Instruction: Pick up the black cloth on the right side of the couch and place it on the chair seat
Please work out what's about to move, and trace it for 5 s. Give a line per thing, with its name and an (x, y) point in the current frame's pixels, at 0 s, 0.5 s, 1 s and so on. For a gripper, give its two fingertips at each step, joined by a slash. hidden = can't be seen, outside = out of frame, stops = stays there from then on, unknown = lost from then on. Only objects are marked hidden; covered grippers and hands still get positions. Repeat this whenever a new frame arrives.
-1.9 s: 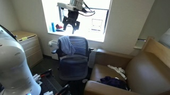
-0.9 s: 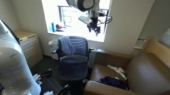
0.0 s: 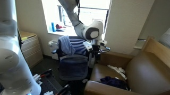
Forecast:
gripper: (97, 62)/(93, 58) (97, 67)/(93, 63) (105, 65)/(102, 60) (109, 70)/(106, 64) (109, 74)/(108, 68) (116, 80)/(116, 73) (113, 84)/(113, 77) (112, 87)/(111, 80) (112, 91)/(112, 84) (111, 91)/(112, 85) (112, 89)/(112, 87)

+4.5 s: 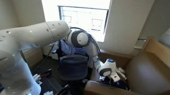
black cloth: (114, 83) (114, 83) (113, 81) (114, 73) (107, 56) (92, 47) (89, 51) (85, 54) (75, 55) (65, 57) (69, 54)
gripper: (111, 91)/(112, 84) (112, 90)/(112, 87) (115, 78)/(115, 77) (119, 56)/(119, 55) (110, 36)/(110, 36) (97, 27)/(97, 27) (95, 30)/(94, 29) (83, 34)/(82, 34) (70, 36)/(70, 36) (63, 38)/(63, 38) (69, 35)/(69, 35)

